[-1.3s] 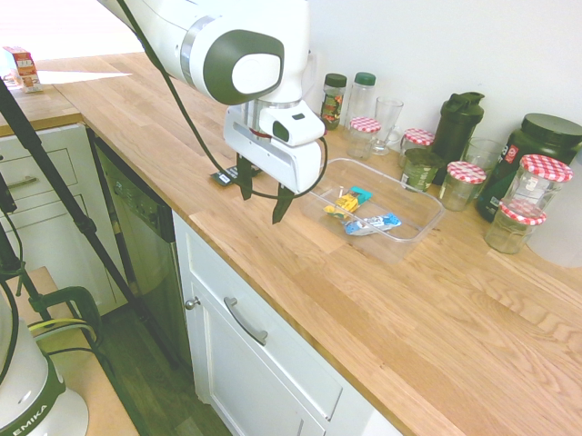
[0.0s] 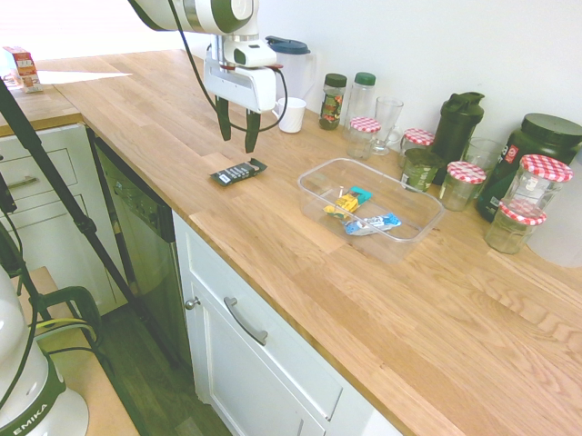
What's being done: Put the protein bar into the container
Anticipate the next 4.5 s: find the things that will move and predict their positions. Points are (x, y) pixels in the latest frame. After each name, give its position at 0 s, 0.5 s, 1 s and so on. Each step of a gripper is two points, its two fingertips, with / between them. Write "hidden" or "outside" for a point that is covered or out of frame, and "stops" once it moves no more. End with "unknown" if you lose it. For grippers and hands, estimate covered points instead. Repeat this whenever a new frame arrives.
black protein bar: (238, 172) (238, 172) (238, 172) (239, 172) (240, 172) (248, 157) (305, 148) (320, 161) (331, 174) (340, 188)
gripper: (250, 148)/(229, 137) (253, 162)/(234, 150) (255, 170)/(236, 157) (259, 171)/(239, 159) (257, 171)/(245, 164) (261, 159)/(251, 153) (325, 139)/(313, 132) (338, 160)/(327, 153) (348, 173)/(337, 166) (355, 188)/(344, 181)

